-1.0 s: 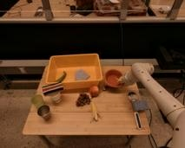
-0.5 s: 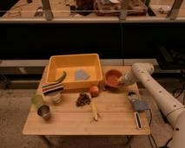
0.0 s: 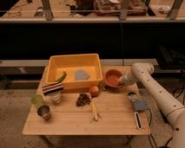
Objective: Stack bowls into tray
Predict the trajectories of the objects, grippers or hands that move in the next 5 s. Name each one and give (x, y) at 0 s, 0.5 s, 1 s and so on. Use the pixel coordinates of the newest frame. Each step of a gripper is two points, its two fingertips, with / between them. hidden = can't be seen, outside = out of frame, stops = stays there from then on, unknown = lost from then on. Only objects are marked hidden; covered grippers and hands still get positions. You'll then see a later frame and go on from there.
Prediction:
red bowl: (114, 79) (113, 79) (113, 79) (113, 75) (113, 73) (113, 72) (113, 69) (106, 68) (102, 64) (96, 65) (88, 67)
robot's right gripper: (120, 85)/(119, 85) (121, 85)/(120, 84) (121, 84)/(120, 83) (123, 77)/(122, 77) (123, 77)/(122, 76) (122, 76)/(121, 75) (122, 74)/(121, 73) (115, 72)/(114, 71) (111, 68)/(110, 68) (105, 69)/(104, 68) (97, 69)/(96, 69)

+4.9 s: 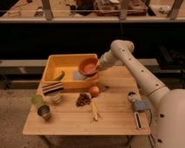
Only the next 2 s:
red bowl: (89, 67) (83, 69) (81, 70) (80, 72) (81, 74)
robot's right gripper: (98, 69)/(97, 69) (92, 71)/(91, 71) (91, 72)/(87, 71) (94, 75)/(82, 71) (95, 78)/(80, 73)

